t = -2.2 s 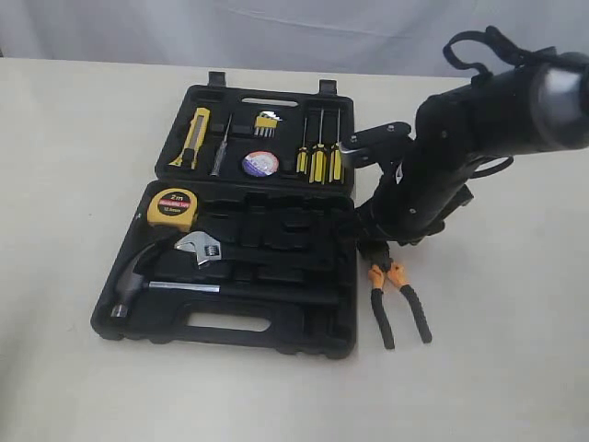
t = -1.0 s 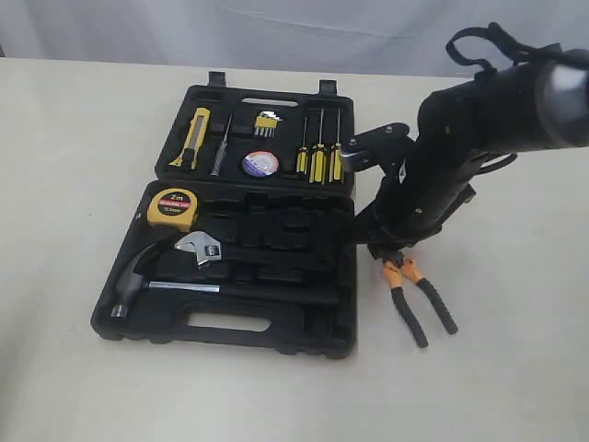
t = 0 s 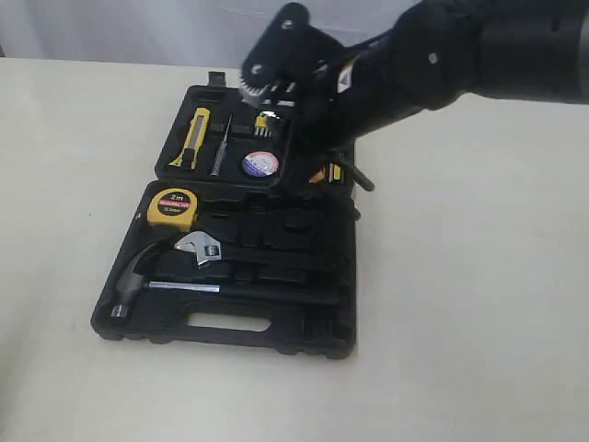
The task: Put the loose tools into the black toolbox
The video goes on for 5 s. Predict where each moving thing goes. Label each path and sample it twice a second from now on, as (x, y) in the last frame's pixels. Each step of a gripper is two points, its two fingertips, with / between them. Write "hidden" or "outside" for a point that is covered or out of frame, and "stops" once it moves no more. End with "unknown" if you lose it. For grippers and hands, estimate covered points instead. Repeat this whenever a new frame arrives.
orange and black pliers: (324, 177) (275, 195) (275, 214) (274, 220) (273, 222) (273, 222) (273, 222) (273, 222) hidden (273, 222) (273, 222)
robot's right gripper: (281, 149)/(297, 125) (235, 192)/(242, 164) (233, 203)/(239, 177) (234, 212)/(240, 187) (228, 223)/(244, 173) (246, 178)/(246, 178) (253, 218)/(253, 218) (231, 172)/(231, 172) (226, 252)/(226, 252) (216, 301)/(216, 301) (181, 340)/(183, 335)

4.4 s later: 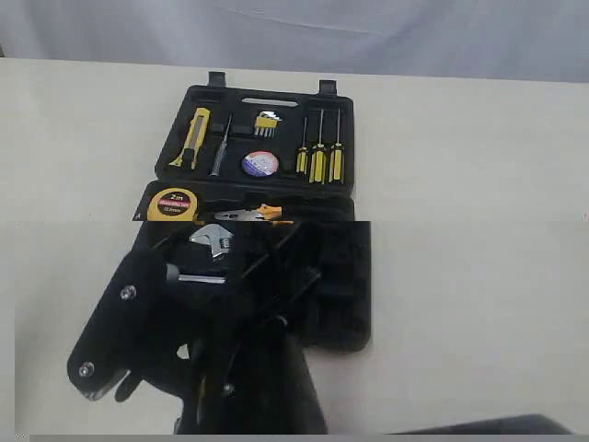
black toolbox: (237, 223) (237, 223) (237, 223) (236, 223) (236, 223) (239, 226) (249, 218) (275, 159) (267, 188) (265, 201) (265, 201)
robot's right gripper: (218, 292)/(218, 292) (182, 331)/(182, 331) (174, 377)/(197, 317) (191, 362)/(210, 307) (196, 348)/(201, 327) (188, 323)/(192, 303) (183, 234)/(185, 217) (265, 61)/(267, 47) (270, 125)/(270, 120) (271, 126)/(281, 88) (358, 26)/(358, 26)

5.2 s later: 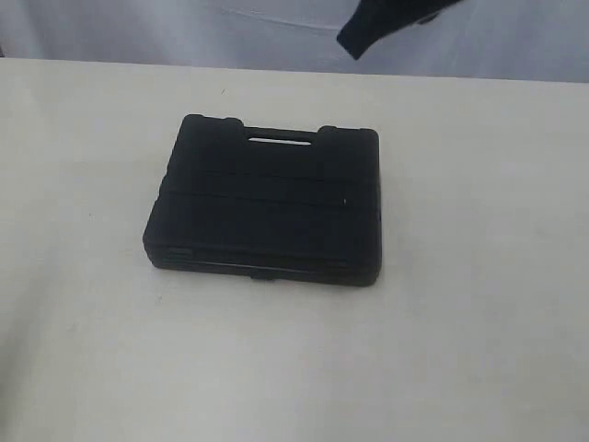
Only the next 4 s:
robot's right gripper: (388, 11)/(388, 11) (379, 159)/(379, 159) (386, 168)/(386, 168) (543, 184)/(543, 184) outside outside stops

